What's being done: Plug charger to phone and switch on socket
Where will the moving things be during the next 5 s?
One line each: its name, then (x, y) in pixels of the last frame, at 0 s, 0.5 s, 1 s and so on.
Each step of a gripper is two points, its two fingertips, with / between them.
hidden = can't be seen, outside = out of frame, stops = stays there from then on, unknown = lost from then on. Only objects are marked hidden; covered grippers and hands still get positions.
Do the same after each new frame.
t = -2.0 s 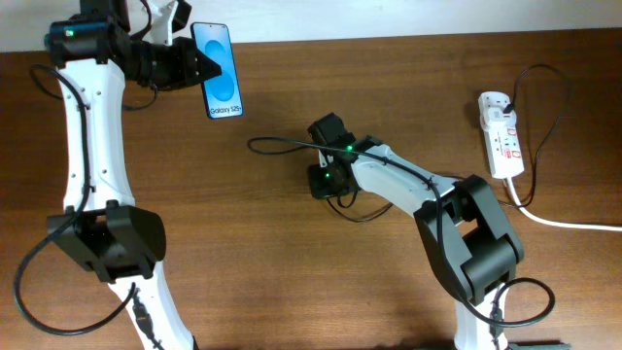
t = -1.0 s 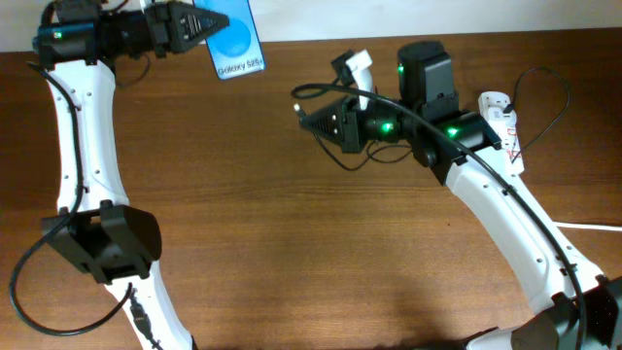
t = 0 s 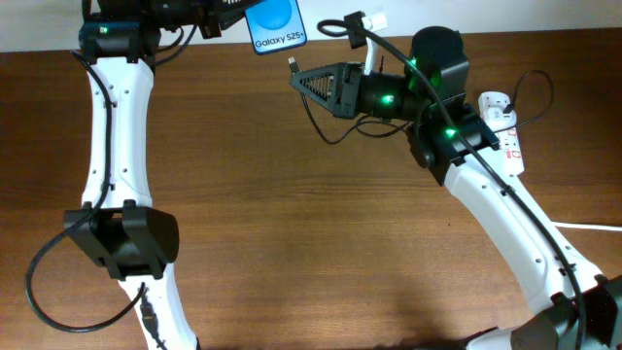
blue-screen Galaxy phone: (270, 5) (271, 7) (271, 9) (269, 7) (269, 6) (268, 5) (267, 4) (264, 2) (259, 3) (254, 13) (281, 68)
black charger cable: (413, 124) (400, 126) (398, 125) (399, 125) (400, 125) (400, 124) (400, 124) (397, 123) (395, 122) (398, 128) (421, 174)
robot's left gripper: outside outside outside outside outside outside outside outside outside (248, 1)/(248, 0) (290, 77)/(290, 77)
robot's right gripper: (294, 80)/(294, 80) (278, 83)/(278, 83) (275, 78)/(275, 78) (280, 75)/(280, 75) (283, 72)/(283, 72) (282, 71)/(282, 71) (282, 68)/(282, 68) (276, 64)/(276, 64) (272, 56)/(282, 62) (277, 83)/(299, 94) (431, 129)/(471, 154)

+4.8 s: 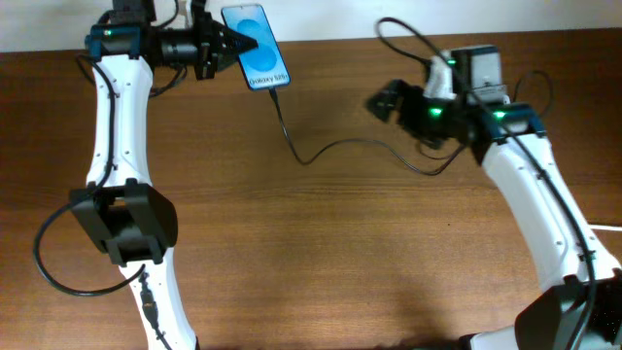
blue-screen Galaxy phone: (256, 47) (320, 99) (297, 113) (294, 130) (312, 144) (313, 146) (307, 145) (302, 143) stops
black charger cable: (420, 171) (424, 178) (414, 174) (411, 173) (417, 176) (420, 177) (424, 181) (428, 184) stops
robot's left gripper: (256, 47)/(256, 47) (320, 98)/(321, 98) (312, 118)/(312, 118) (290, 126)/(291, 126) (319, 142)/(319, 141) (310, 146)/(328, 135) (259, 134)/(291, 125) (186, 53)/(235, 48) (186, 59)/(235, 54) stops
robot's right gripper: (374, 107)/(409, 127) (439, 134)/(480, 157) (438, 139)/(479, 162) (438, 139)/(479, 162) (438, 139)/(479, 162) (438, 136)/(479, 159) (440, 136)/(481, 159) (549, 146)/(582, 184) (547, 123)/(579, 155) (519, 132)/(554, 158) (519, 131)/(554, 157)

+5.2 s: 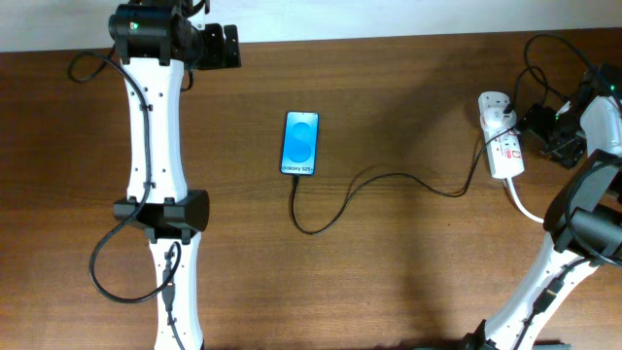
robot's right gripper: (516, 133)/(550, 158) (520, 132)/(553, 159) (514, 131)/(547, 158) (513, 132)/(545, 159) (512, 133)/(544, 159) (511, 133)/(543, 159) (511, 129)/(542, 157) (508, 132)/(538, 160) (531, 117)/(573, 148) (510, 207)/(556, 240) (507, 208)/(552, 241)

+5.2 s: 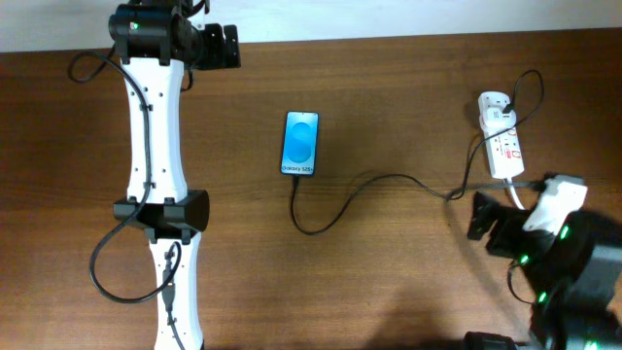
robot's left gripper: (186, 59)/(235, 54) (186, 59)/(234, 54) (186, 59)/(234, 54) (186, 59)/(234, 54) (186, 59)/(234, 54) (186, 60)/(235, 54) (185, 85)/(239, 86) (153, 152)/(212, 151) (115, 238)/(179, 228) (127, 229)/(187, 218) (137, 225)/(190, 212)
robot's right gripper: (478, 194)/(533, 205) (450, 214)/(506, 208) (437, 212)/(489, 206) stops

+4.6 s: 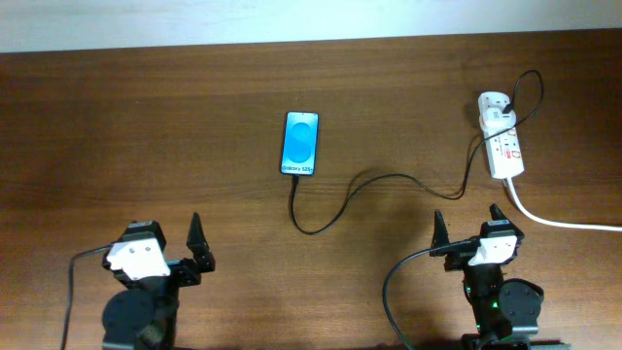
robot's left gripper: (136, 225)/(193, 215) (135, 224)/(188, 211) (141, 228)/(194, 217) (149, 226)/(202, 220) stops

